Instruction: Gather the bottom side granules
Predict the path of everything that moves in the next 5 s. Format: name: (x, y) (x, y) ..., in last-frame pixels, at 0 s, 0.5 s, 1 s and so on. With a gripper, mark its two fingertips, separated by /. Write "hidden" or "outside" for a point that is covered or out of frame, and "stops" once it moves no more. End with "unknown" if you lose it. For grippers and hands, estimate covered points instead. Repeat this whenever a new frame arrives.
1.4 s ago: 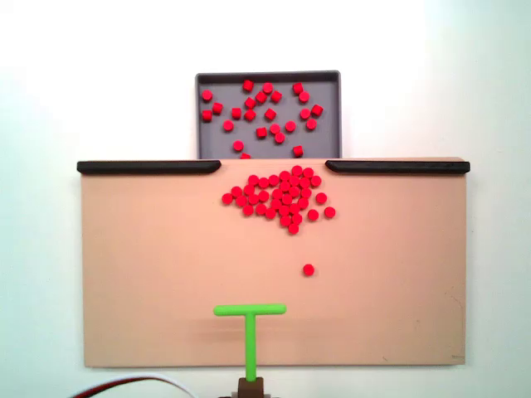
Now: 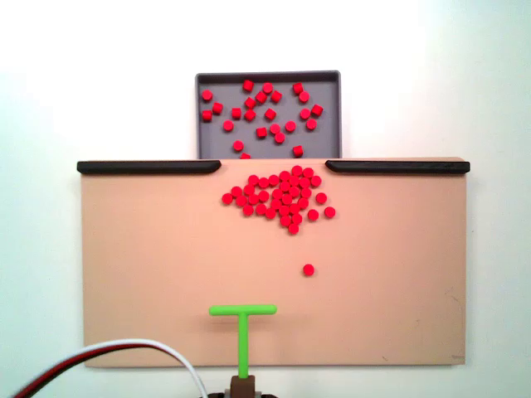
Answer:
green T-shaped pusher: (243, 351) (244, 351) (245, 351) (248, 350) (270, 337) (292, 340) (313, 342) (318, 337) (321, 333) (320, 319) (314, 297)
red cylindrical granule: (309, 269) (309, 269) (309, 269) (309, 269) (309, 269) (309, 269) (309, 269) (309, 269) (309, 269) (309, 269) (307, 251)
black robot gripper: (225, 393)/(261, 394) (225, 393)/(262, 394) (227, 393)/(263, 394) (231, 393)/(268, 393) (253, 378)/(290, 378) (276, 380)/(313, 379) (300, 382)/(336, 379) (306, 375)/(340, 372) (308, 370)/(342, 369) (305, 355)/(339, 356) (299, 332)/(333, 332)

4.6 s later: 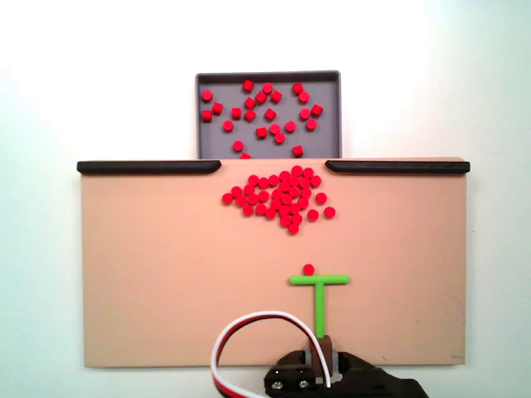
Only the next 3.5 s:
green T-shaped pusher: (319, 316) (313, 292) (309, 273) (306, 255) (287, 308) (254, 308) stops
red cylindrical granule: (309, 269) (306, 246) (308, 227) (310, 208) stops
black robot gripper: (304, 352)/(339, 352) (298, 327)/(331, 328) (295, 308)/(328, 308) (292, 289)/(325, 289) (271, 347)/(307, 347) (236, 348)/(275, 349) (238, 349)/(276, 349) (241, 349)/(279, 348)

